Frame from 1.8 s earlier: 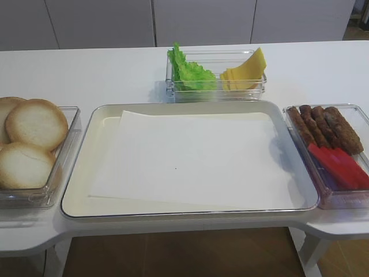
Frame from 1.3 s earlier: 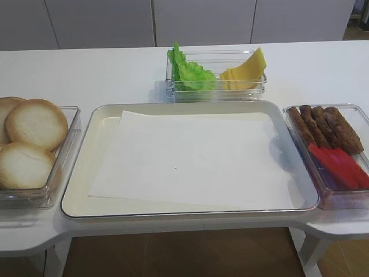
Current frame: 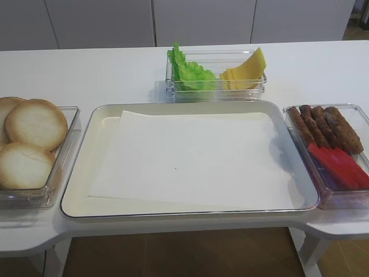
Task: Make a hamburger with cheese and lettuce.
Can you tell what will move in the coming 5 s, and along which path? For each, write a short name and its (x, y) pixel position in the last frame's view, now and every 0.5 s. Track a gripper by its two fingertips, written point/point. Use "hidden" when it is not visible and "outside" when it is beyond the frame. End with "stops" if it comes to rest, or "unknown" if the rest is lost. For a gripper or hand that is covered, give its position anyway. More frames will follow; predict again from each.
robot's left gripper: outside outside outside outside outside outside outside outside/(2, 101) outside/(7, 110) outside/(2, 111) outside

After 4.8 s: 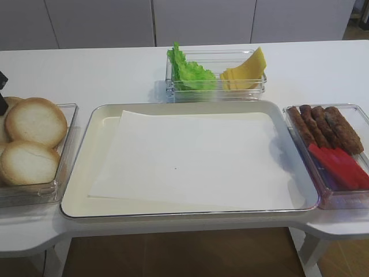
toasted bun half: (7, 121) (4, 116) (0, 102) (28, 71) (55, 40) (128, 35) (196, 91) (198, 126) (196, 136) (192, 145) (189, 149)
robot's left gripper: outside/(0, 111) outside outside outside outside (105, 15)/(110, 11) (173, 83)/(177, 79) (178, 118)/(182, 114) (178, 129)/(182, 125) (175, 137)/(179, 133) (171, 141)/(178, 136)

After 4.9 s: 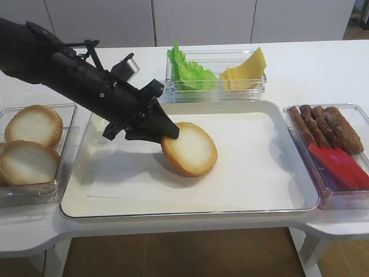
robot's left gripper: (171, 141)/(177, 136) (172, 138)/(185, 127) (170, 135)/(187, 121) (158, 124)/(176, 114) (116, 84)/(138, 82) (4, 57)/(37, 61) outside outside stops

